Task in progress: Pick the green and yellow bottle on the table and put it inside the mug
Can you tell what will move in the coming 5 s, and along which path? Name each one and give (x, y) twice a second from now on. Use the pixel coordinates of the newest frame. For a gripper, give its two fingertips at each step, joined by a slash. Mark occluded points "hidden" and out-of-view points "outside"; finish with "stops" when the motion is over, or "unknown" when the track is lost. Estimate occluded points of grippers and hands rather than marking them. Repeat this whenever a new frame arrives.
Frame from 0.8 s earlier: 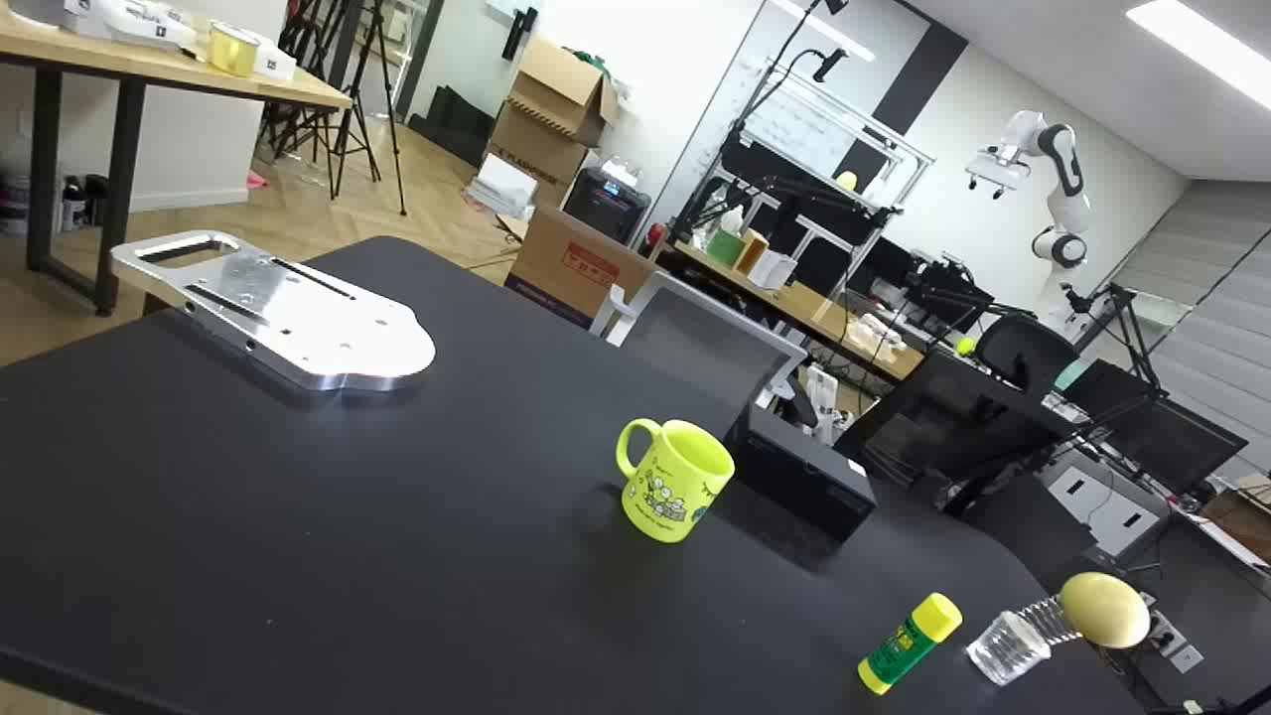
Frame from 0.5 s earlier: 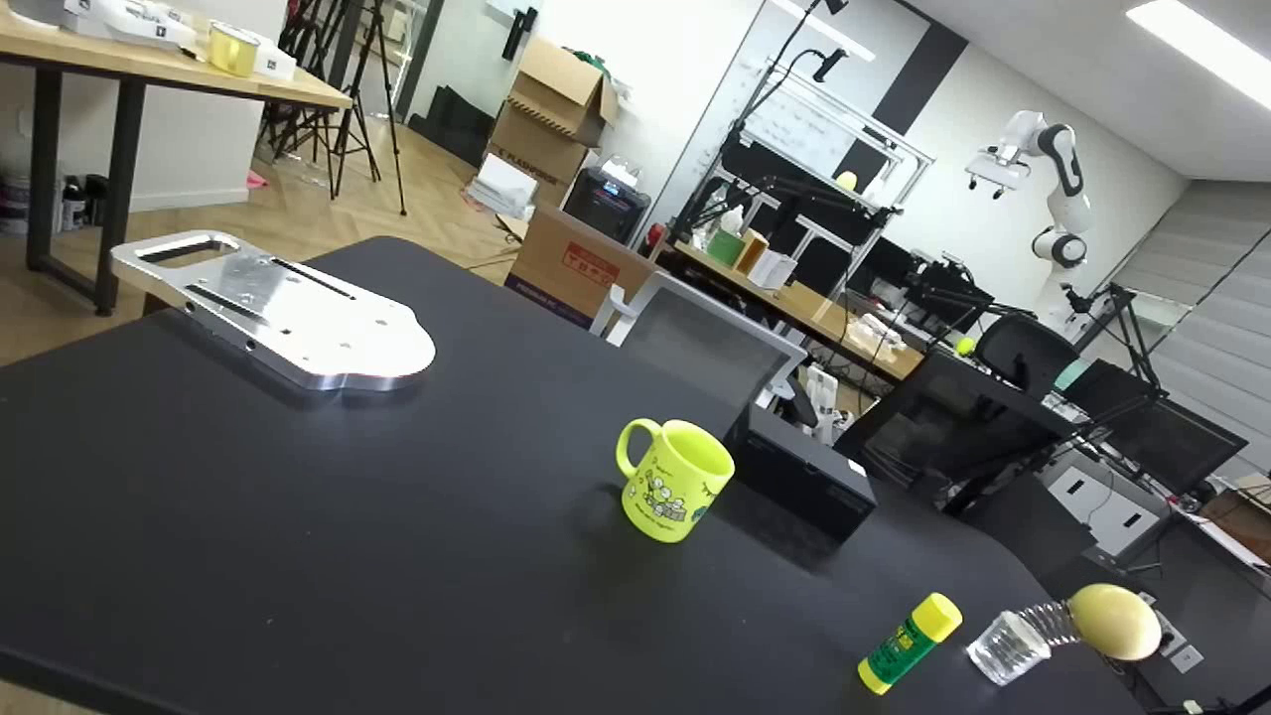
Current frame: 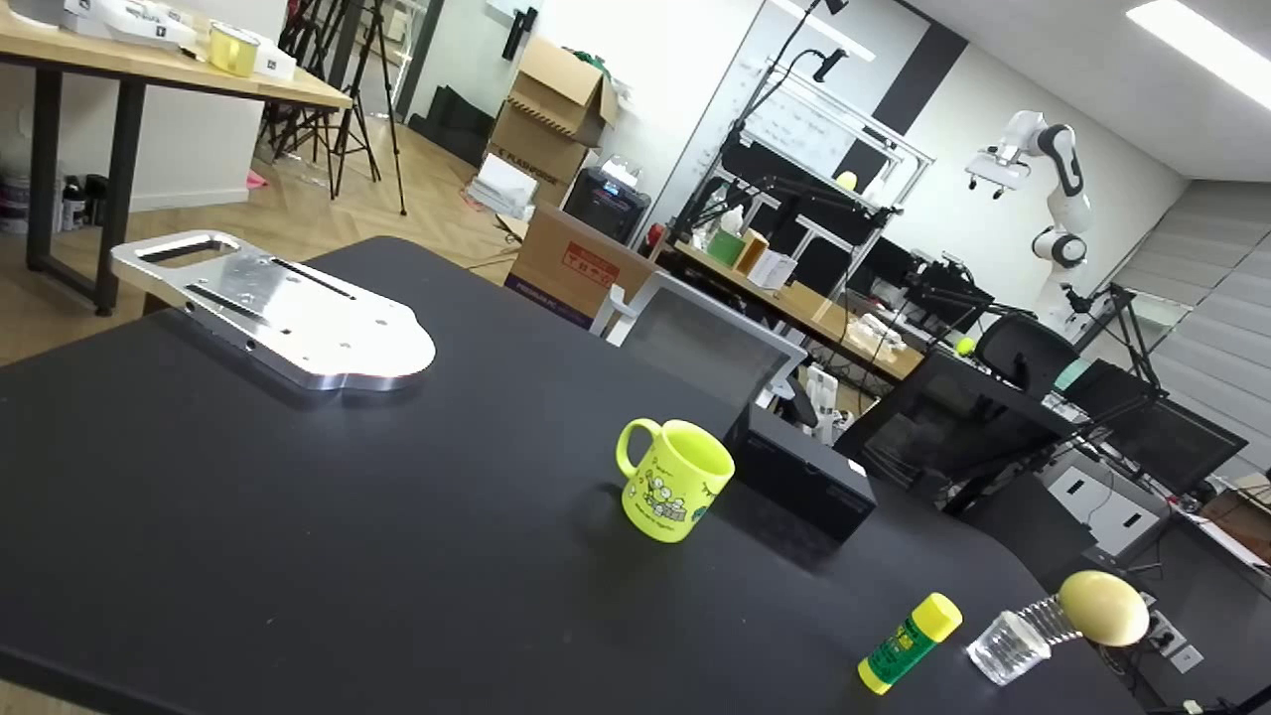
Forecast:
green and yellow bottle: (910, 643) (910, 643) (910, 643) (910, 643) (913, 644) (919, 645) (928, 591) (943, 531) (926, 493) (817, 435) (719, 409)
gripper: outside outside/(1148, 524) (1086, 551)/(987, 489) (1027, 602)/(934, 535) (1005, 681)/(913, 609) (949, 686)/(899, 643) (933, 619)/(901, 594) (966, 522)/(933, 501) (960, 523)/(926, 502) (827, 434)/(800, 418) (718, 410)/(691, 395)

